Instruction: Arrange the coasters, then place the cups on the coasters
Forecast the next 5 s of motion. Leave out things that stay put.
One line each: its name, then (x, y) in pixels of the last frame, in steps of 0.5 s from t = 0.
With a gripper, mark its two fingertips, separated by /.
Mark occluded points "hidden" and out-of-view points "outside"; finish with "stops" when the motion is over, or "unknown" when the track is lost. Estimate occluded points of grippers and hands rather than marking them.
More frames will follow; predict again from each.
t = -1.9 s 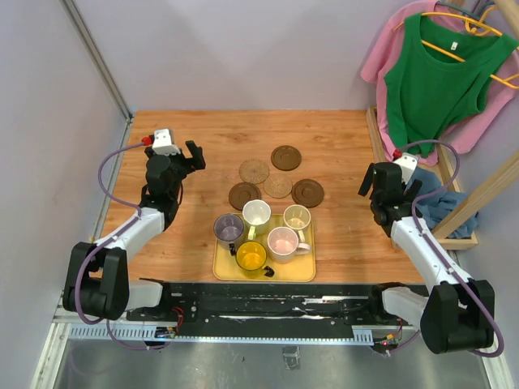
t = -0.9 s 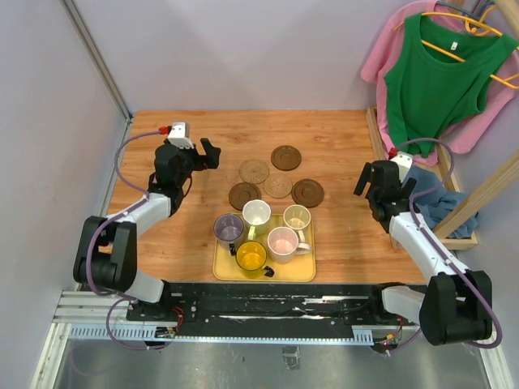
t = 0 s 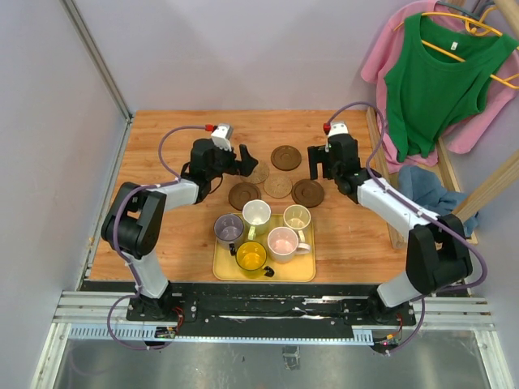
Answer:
light woven coaster: (254, 171) (254, 171) (254, 171) (254, 171) (254, 171) (254, 171) (254, 171) (254, 171) (250, 169) (242, 165) (237, 163)
light woven coaster: (277, 186) (277, 186) (277, 186) (277, 186) (277, 186) (277, 186) (277, 186) (278, 185) (289, 181) (307, 172) (318, 161)
dark brown wooden coaster: (307, 193) (307, 193) (307, 193) (307, 193) (307, 193) (307, 193) (307, 193) (308, 193) (315, 195) (321, 197) (323, 198)
robot's left gripper: (237, 156)/(257, 161) (241, 159)/(255, 162) (241, 153)/(253, 156) (231, 145)/(253, 153) (220, 148)/(243, 150) (236, 153)/(250, 154) (249, 165)/(249, 165) (253, 171)/(254, 171) (252, 171)/(252, 171) (238, 164)/(238, 164) (235, 150)/(236, 150)
robot's right gripper: (315, 167)/(343, 162) (310, 170)/(328, 166) (312, 163)/(331, 160) (314, 155)/(343, 154) (305, 146)/(329, 140) (306, 154)/(306, 154) (292, 165)/(293, 165) (278, 183)/(279, 183) (280, 184)/(280, 184) (310, 173)/(311, 173) (321, 156)/(322, 156)

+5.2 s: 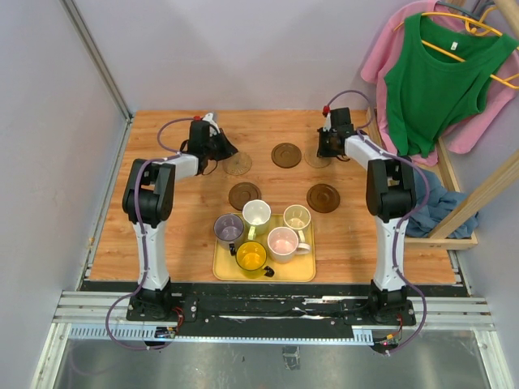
dark brown wooden coaster: (286, 156) (286, 156) (284, 157) (278, 161) stops
dark brown wooden coaster: (244, 196) (244, 196) (244, 196) (244, 196) (244, 196) (244, 196) (244, 196) (244, 196) (240, 193) (219, 183) (206, 172)
robot's left gripper: (237, 150)/(237, 150) (235, 160)/(235, 160) (240, 163)/(241, 163) (242, 162)/(242, 161) (242, 159)/(242, 158) (239, 147)/(240, 146) (243, 175)/(244, 175) (245, 187)/(245, 187) (240, 189)/(240, 189) (214, 181)/(215, 181) (203, 170)/(203, 170)
robot's right gripper: (317, 155)/(319, 155) (292, 146)/(293, 146) (288, 154)/(289, 154) (271, 164)/(272, 164) (270, 163)/(271, 163) (275, 151)/(279, 149) (300, 171)/(302, 170) (311, 182)/(312, 182) (312, 188)/(313, 188) (316, 193)/(317, 193) (334, 192)/(335, 192)

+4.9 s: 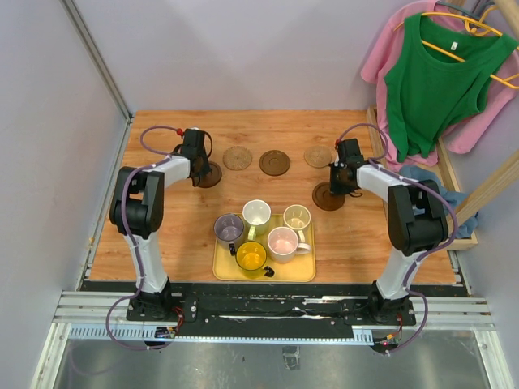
light woven coaster: (318, 156) (318, 156) (316, 156) (312, 155) (304, 154) stops
dark brown wooden coaster: (207, 174) (198, 161) (198, 156) (203, 155) (206, 155) (210, 156) stops
dark brown wooden coaster: (328, 196) (343, 173) (345, 161) (341, 160) (333, 162) stops
robot's left gripper: (203, 172)/(203, 172) (196, 158)/(196, 158) (201, 152)/(201, 152) (208, 152)/(208, 152) (210, 153)/(210, 153) (216, 153)/(216, 153) (228, 149)/(229, 149) (241, 156)/(242, 156) stops
robot's right gripper: (332, 193)/(333, 193) (346, 171)/(347, 171) (344, 158)/(345, 158) (338, 158)/(339, 159) (328, 161)/(329, 162) (323, 157)/(328, 157) (305, 153)/(306, 153) (281, 155)/(281, 155) (274, 163)/(274, 163) (272, 158)/(273, 158) (271, 153)/(272, 152)

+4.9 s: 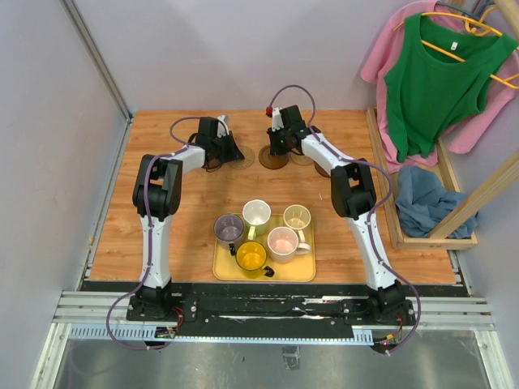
robot's left gripper: (244, 158)/(244, 157) (243, 157)/(244, 157) (243, 148)/(243, 148) (243, 155)/(243, 155) (244, 156)/(244, 156) (244, 157)/(244, 157) (242, 153)/(242, 153) (242, 150)/(243, 150) (229, 138)/(229, 138) (222, 136)/(223, 135) (216, 139)/(216, 138)
robot's right gripper: (272, 153)/(272, 153) (272, 150)/(273, 149) (282, 128)/(283, 128) (297, 142)/(298, 141) (302, 149)/(303, 149) (301, 154)/(302, 154) (300, 154)/(301, 154) (301, 151)/(302, 151) (327, 142)/(330, 141) (332, 162)/(334, 161) (327, 163)/(328, 163)

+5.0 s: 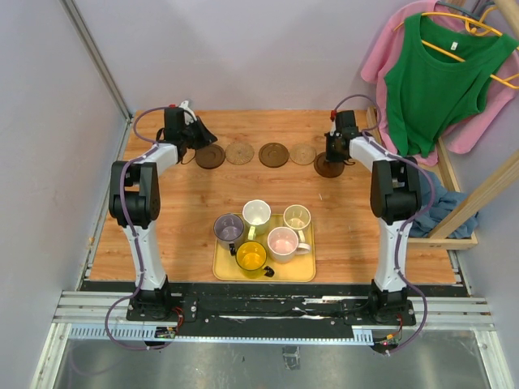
dark brown wooden coaster: (329, 165) (331, 156) stops
robot's left gripper: (215, 139)/(216, 138) (213, 142)/(213, 142) (214, 146)/(215, 145) (216, 147)/(217, 147) (217, 150)/(217, 150) (217, 152)/(217, 152) (215, 152)/(215, 152) (213, 153)/(213, 153) (213, 151)/(213, 151) stops
robot's right gripper: (327, 162)/(328, 162) (330, 152)/(331, 152) (335, 151)/(337, 152) (337, 155)/(339, 155) (317, 138)/(318, 138) (303, 145)/(305, 145) (296, 149)/(297, 148) (299, 152)/(301, 152) (298, 152)/(300, 152) (298, 138)/(304, 137) (305, 138)/(311, 137)

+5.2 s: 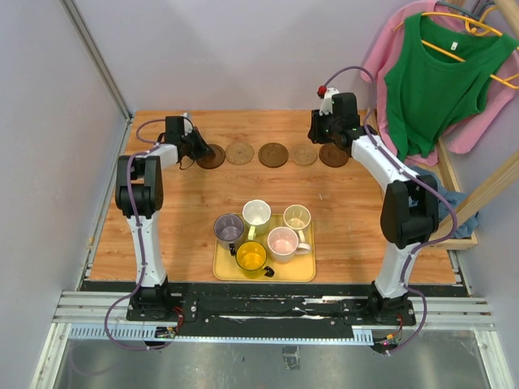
robot's left gripper: (213, 152)/(213, 151) (211, 152)/(212, 152) (204, 151)/(204, 151) (205, 151)/(205, 151) (207, 140)/(207, 140) (208, 144)/(209, 143) (208, 147)/(216, 144) (215, 154)/(231, 151) (217, 156)/(235, 154) stops
robot's right gripper: (308, 136)/(314, 135) (310, 134)/(315, 133) (310, 136)/(316, 135) (309, 136)/(316, 135) (309, 138)/(316, 137) (310, 152)/(318, 151) (317, 158)/(327, 155) (318, 184)/(333, 180) (310, 208)/(327, 200) (302, 224)/(320, 214) (298, 235)/(315, 225)

